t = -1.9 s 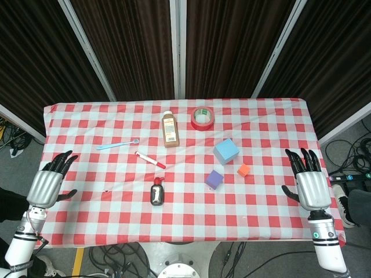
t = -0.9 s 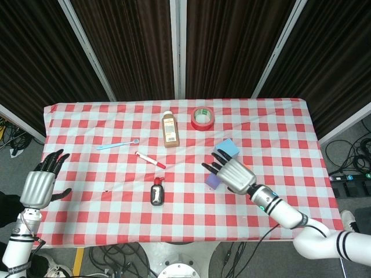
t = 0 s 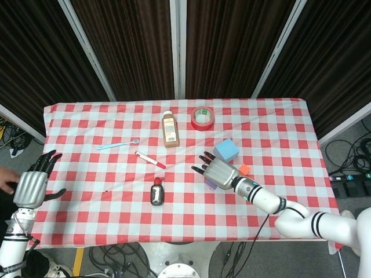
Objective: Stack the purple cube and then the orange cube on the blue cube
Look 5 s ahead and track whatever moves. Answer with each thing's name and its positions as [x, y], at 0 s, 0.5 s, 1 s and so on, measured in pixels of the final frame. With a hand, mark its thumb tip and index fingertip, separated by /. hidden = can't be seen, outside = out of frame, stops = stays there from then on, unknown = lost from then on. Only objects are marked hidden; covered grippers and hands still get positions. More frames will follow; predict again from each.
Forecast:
purple cube: [214, 180] [214, 180] [212, 180] [221, 161] [228, 149] [230, 148] stops
right robot hand: [217, 185]/[192, 167] [218, 185]/[195, 169] [217, 185]/[192, 166] [226, 166]/[203, 144] [233, 154]/[212, 129] [235, 153]/[214, 128] [234, 153]/[214, 129] [234, 153]/[214, 129] [233, 153]/[214, 127] [248, 151]/[232, 119] [269, 175]/[269, 141]

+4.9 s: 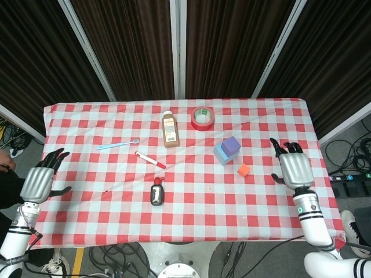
orange cube: [243, 170] [243, 170] [243, 170] [243, 170] [243, 171] [248, 167] [252, 152] [243, 137] [238, 140] [236, 140] [234, 141]
right robot hand: [272, 174]/[271, 138] [259, 180]/[263, 151] [247, 177]/[253, 150] [241, 176]/[248, 150] [239, 174]/[246, 150] [243, 171]/[250, 145] [249, 157]/[246, 128] [241, 144]/[226, 118] [237, 146]/[221, 122] [235, 146]/[218, 122] [233, 146]/[215, 123]

